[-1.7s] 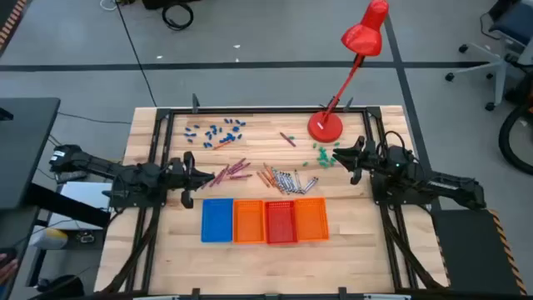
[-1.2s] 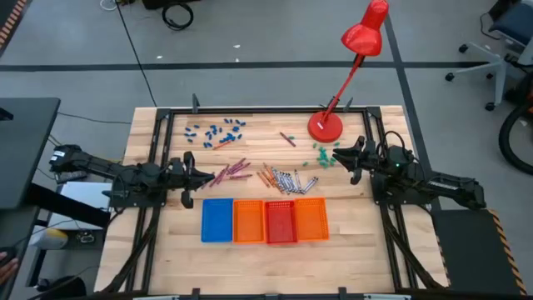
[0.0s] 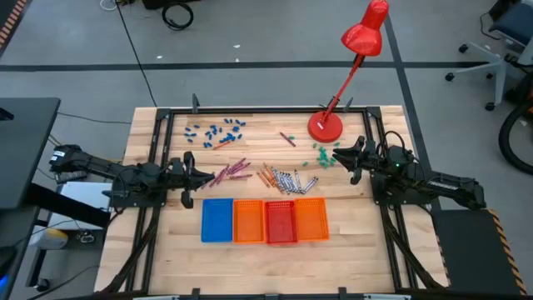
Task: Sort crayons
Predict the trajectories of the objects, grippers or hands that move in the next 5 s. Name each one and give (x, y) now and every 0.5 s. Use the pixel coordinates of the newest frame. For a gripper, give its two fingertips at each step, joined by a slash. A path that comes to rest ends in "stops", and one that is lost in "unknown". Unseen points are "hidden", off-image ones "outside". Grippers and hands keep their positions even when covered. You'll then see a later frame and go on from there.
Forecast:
robot's left gripper: (215, 177)/(215, 178) (215, 177)/(215, 178) (215, 177)/(215, 178) (205, 167)/(205, 167) (206, 168)/(206, 168) (209, 170)/(209, 170) (198, 161)/(198, 162) (193, 149)/(193, 150) (215, 143)/(215, 143) (230, 139)/(232, 142) (238, 140)/(242, 147)
robot's right gripper: (332, 154)/(333, 150) (332, 154)/(333, 150) (332, 154)/(333, 150) (340, 138)/(342, 134) (346, 133)/(348, 129) (346, 133)/(347, 129) (349, 133)/(348, 130) (332, 126)/(333, 123) (291, 132)/(294, 128) (287, 149)/(289, 144) (290, 153)/(294, 145)

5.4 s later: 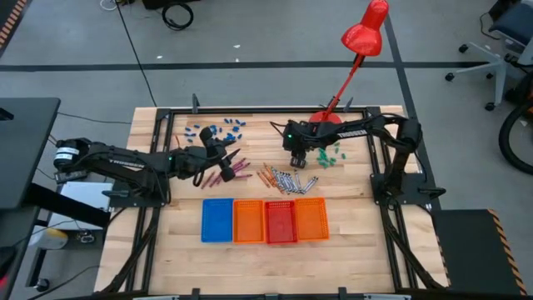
robot's right gripper: (293, 152)/(295, 144) (288, 149)/(291, 142) (287, 145)/(291, 138) (291, 149)/(296, 144) (292, 148)/(296, 144) (292, 148)/(292, 147) (290, 146)/(290, 146) (269, 160)/(272, 154) (271, 160)/(275, 154) (265, 163)/(269, 156) (266, 167)/(269, 160)

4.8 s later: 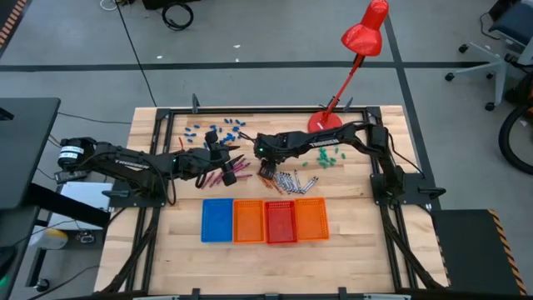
robot's left gripper: (241, 147)/(244, 155) (241, 147)/(244, 154) (241, 147)/(244, 154) (241, 147)/(244, 154) (241, 147)/(244, 154) (240, 148)/(244, 155) (245, 148)/(248, 156) (246, 149)/(249, 157) (244, 152)/(247, 160) (234, 165)/(237, 172) (234, 164)/(237, 171)
robot's right gripper: (264, 165)/(268, 158) (267, 167)/(269, 163) (269, 165)/(270, 164) (274, 161)/(274, 160) (281, 169)/(282, 168) (297, 200)/(298, 198) (311, 217)/(312, 217) (310, 219)/(314, 216) (303, 201)/(308, 197) (285, 174)/(287, 169) (264, 166)/(265, 161)

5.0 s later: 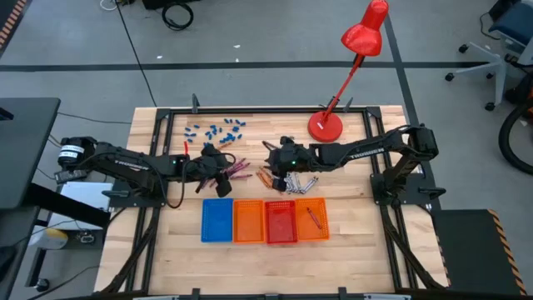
orange crayon: (222, 145) (222, 145) (222, 145) (222, 145) (223, 145) (224, 146) (236, 153) (250, 158) (254, 165) (254, 181) (251, 206)
robot's left gripper: (234, 164)/(237, 171) (219, 161)/(223, 166) (214, 146)/(218, 152) (216, 144)/(220, 149) (219, 149)/(220, 152) (220, 149)/(221, 149) (232, 156)/(232, 156) (246, 160)/(247, 161) (253, 165)/(253, 166) (255, 179)/(255, 180) (253, 210)/(252, 211)
robot's right gripper: (264, 166)/(265, 161) (263, 165)/(264, 160) (263, 165)/(264, 160) (263, 165)/(264, 160) (263, 165)/(264, 160) (263, 165)/(264, 160) (262, 167)/(263, 161) (259, 166)/(260, 155) (258, 164)/(260, 152) (269, 166)/(270, 154) (283, 159)/(286, 148)

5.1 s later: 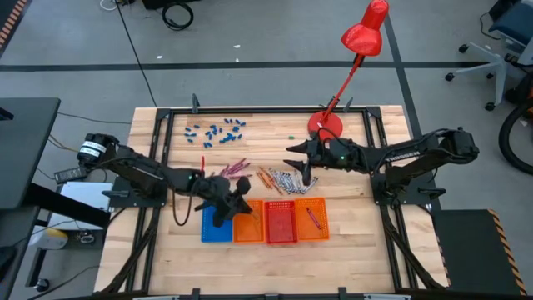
orange crayon: (251, 211) (249, 219) (246, 225) (245, 227) (249, 225) (255, 223) stops
robot's left gripper: (252, 211)/(251, 212) (250, 206)/(247, 208) (257, 184)/(255, 190) (251, 169)/(251, 174) (268, 166)/(267, 171) (267, 170)/(265, 175) (266, 171)/(265, 176) (265, 174)/(265, 174) (262, 170)/(262, 171) (260, 169)/(260, 170) (255, 204)/(254, 205)
robot's right gripper: (284, 160)/(286, 149) (284, 170)/(285, 159) (284, 169)/(287, 159) (284, 169)/(286, 158) (284, 169)/(286, 158) (284, 169)/(287, 158) (284, 168)/(287, 157) (284, 168)/(287, 157) (285, 171)/(288, 160) (292, 170)/(295, 158) (291, 170)/(294, 159)

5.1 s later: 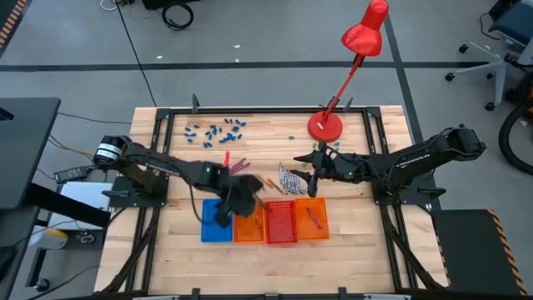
orange crayon: (264, 181) (264, 181) (264, 181) (264, 181) (264, 181) (264, 181) (264, 181) (262, 179) (260, 176) (257, 189) (252, 216)
robot's left gripper: (252, 212)/(252, 213) (252, 217)/(249, 219) (257, 206)/(253, 210) (263, 171)/(261, 176) (267, 176)/(264, 181) (265, 178)/(263, 182) (262, 177)/(260, 182) (260, 180)/(260, 180) (259, 170)/(258, 171) (255, 191)/(255, 192) (250, 217)/(249, 218)

